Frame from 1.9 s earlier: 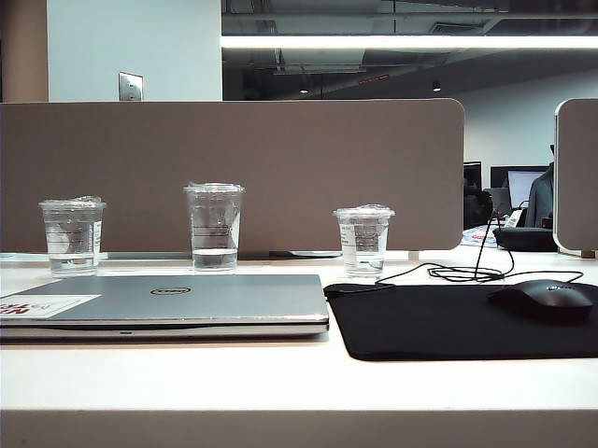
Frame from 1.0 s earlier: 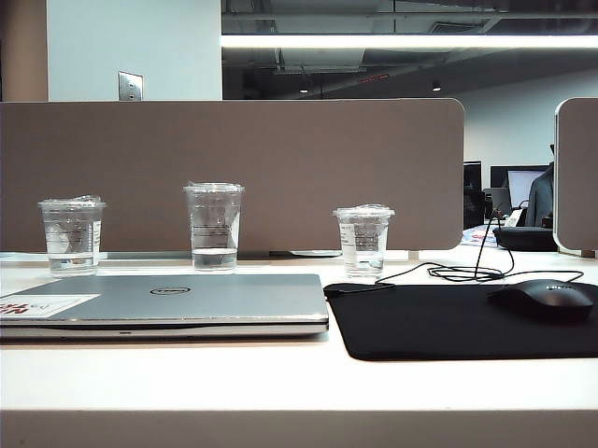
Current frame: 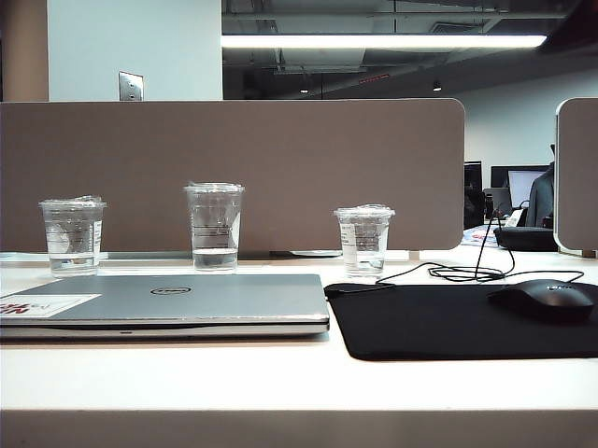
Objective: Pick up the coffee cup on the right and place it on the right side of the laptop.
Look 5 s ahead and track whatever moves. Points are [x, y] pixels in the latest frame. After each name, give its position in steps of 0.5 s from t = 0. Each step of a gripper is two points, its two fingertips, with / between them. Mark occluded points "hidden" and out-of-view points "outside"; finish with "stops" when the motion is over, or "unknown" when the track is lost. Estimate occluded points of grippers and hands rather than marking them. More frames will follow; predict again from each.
short clear plastic cup: [363, 240] [363, 240] [363, 240] [363, 240] [363, 240] [363, 240] [360, 240] [357, 241] [358, 226] [362, 167] [368, 127]
robot's right gripper: [549, 42]/[550, 43] [483, 114]/[484, 114] [410, 183]/[460, 192] [371, 204]/[411, 210] [361, 233]/[398, 238] [350, 234]/[386, 238] [335, 244]/[369, 246] [333, 249]/[366, 250] [342, 248]/[359, 249] [345, 183]/[363, 187] [350, 132]/[367, 136]

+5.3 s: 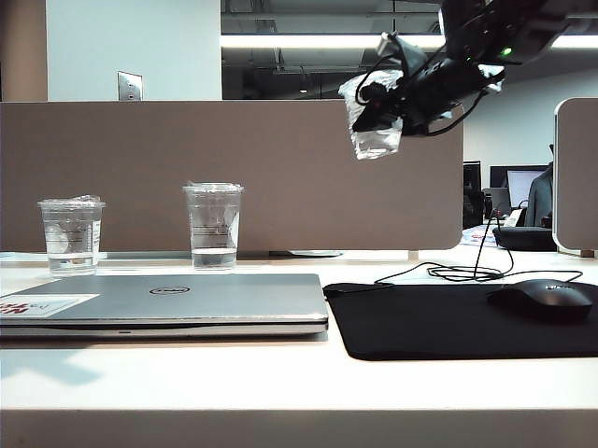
short clear plastic cup: [373, 114] [400, 120] [416, 167] [415, 211] [405, 235] [406, 245] [407, 247] [407, 253] stops
robot's right gripper: [357, 126]/[376, 130] [379, 133]/[400, 137] [394, 186]/[417, 192] [389, 230]/[412, 235] [378, 257]/[401, 261] [378, 260]/[401, 264] [378, 260]/[401, 264] [362, 260]/[407, 270] [374, 254]/[424, 267] [393, 239]/[447, 259] [485, 184]/[490, 185]

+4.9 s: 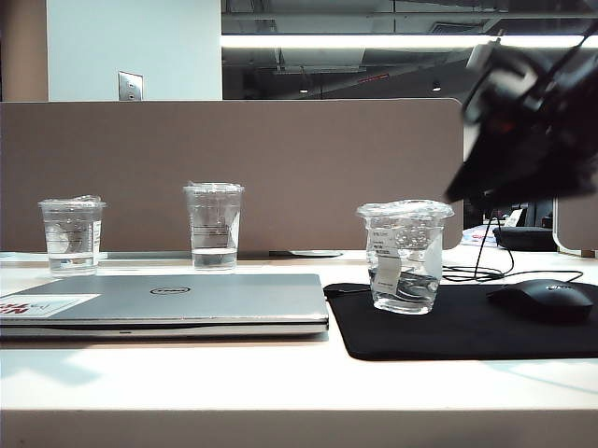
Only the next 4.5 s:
robot's right gripper: [454, 192]/[486, 202] [565, 72]/[567, 72] outside outside outside outside outside outside stops

